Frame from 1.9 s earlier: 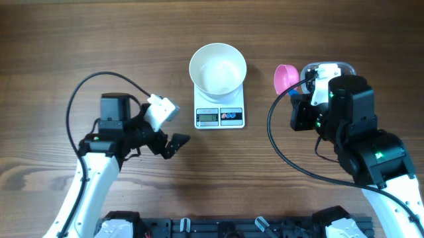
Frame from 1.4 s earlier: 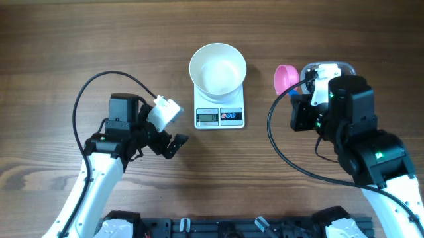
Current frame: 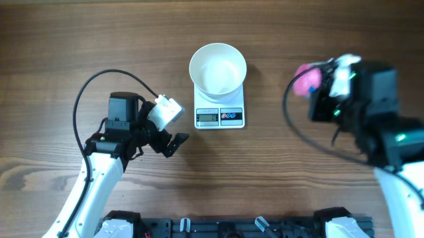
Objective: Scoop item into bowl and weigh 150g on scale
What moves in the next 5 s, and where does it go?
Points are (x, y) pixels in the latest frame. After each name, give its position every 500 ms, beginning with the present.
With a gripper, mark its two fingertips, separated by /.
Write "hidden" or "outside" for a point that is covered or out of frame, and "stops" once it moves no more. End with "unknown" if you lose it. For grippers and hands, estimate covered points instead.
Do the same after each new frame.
pink scoop with blue handle: (307, 81) (331, 74) (342, 72) (336, 76) (329, 79) (328, 80) (343, 80) (331, 69) (290, 60) (259, 59) (228, 59)
right gripper: (311, 92)/(315, 92) (334, 82)/(337, 82) (346, 78)/(348, 78) (339, 82)/(342, 82) (333, 85)/(336, 85) (333, 86)/(335, 87) (352, 87)/(353, 89) (344, 81)/(345, 83) (307, 71)/(309, 73) (271, 69)/(273, 71) (235, 67)/(237, 68)

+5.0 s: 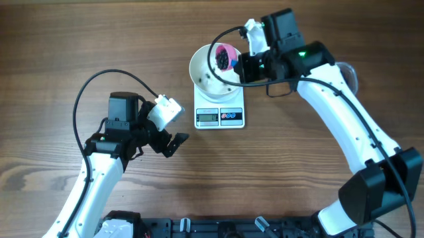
pink scoop with blue handle: (228, 59) hidden hidden (325, 40) (345, 87) (340, 87) (335, 85) (336, 83) (334, 83) (333, 82) (342, 79)
right gripper: (235, 67)/(237, 68) (221, 71)/(224, 70) (216, 72)/(219, 70) (322, 53)/(325, 53) (333, 83)/(336, 81) (329, 83)/(331, 81) (333, 85)/(336, 85) (339, 88)/(341, 89) (335, 90)/(337, 91) (334, 91)/(335, 92) (347, 91)/(348, 92)

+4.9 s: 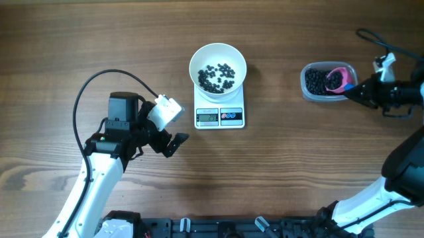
pink scoop with blue handle: (341, 81) (346, 72) (300, 65) (254, 58) (226, 54) (225, 54) (224, 54) (286, 37) (335, 61) (325, 76) (323, 79)
right gripper: (345, 92)/(346, 93) (353, 87)/(354, 89) (309, 78)/(311, 81) (265, 69)/(267, 72) (234, 66)/(236, 68) (222, 69)/(224, 70) (210, 73)/(212, 72) (282, 55)/(285, 55) (328, 72)/(332, 72) (318, 88)/(321, 88) (319, 91)/(322, 93)

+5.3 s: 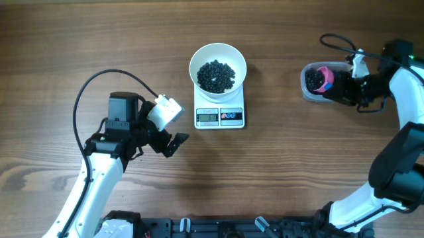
pink scoop with blue handle: (325, 80) (331, 80) (327, 70) (286, 61) (237, 58) (226, 51) (229, 30) (282, 22) hidden hidden hidden
right gripper: (323, 93)/(325, 95) (333, 93)/(335, 95) (332, 85)/(333, 87) (294, 76)/(296, 78) (244, 71)/(246, 74) (227, 67)/(230, 67) (227, 57)/(230, 57) (281, 48)/(284, 48) (318, 54)/(321, 54) (319, 71)/(322, 71) (320, 86)/(323, 86)

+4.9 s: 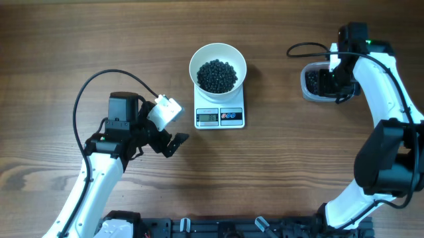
pink scoop with blue handle: hidden (323, 79) (327, 81) (323, 79) (330, 81) (339, 81) (334, 63) (286, 61) (244, 56) (225, 60) (220, 52)
right gripper: (321, 85)/(323, 85) (318, 90)/(321, 91) (326, 95)/(328, 97) (321, 92)/(323, 94) (331, 94)/(333, 96) (341, 96)/(343, 98) (338, 83)/(339, 85) (296, 79)/(297, 82) (256, 71)/(257, 73) (224, 76)/(227, 77) (206, 71)/(209, 69)

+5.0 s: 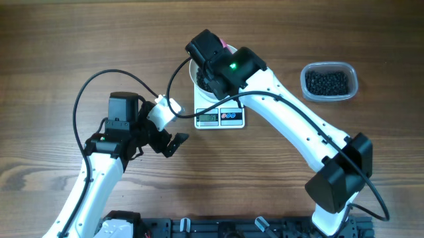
pink scoop with blue handle: (220, 52) (285, 31) (362, 42) hidden hidden hidden hidden hidden hidden (323, 79) (326, 79)
right gripper: (206, 71)/(209, 69) (281, 48)/(284, 48) (350, 60)/(353, 60) (335, 67)/(339, 66) (333, 81)/(336, 80) (327, 81)/(330, 81) (317, 86)/(319, 86) (314, 88)/(317, 89) (315, 90)/(317, 91) (316, 92)/(318, 94) (322, 93)/(323, 95)

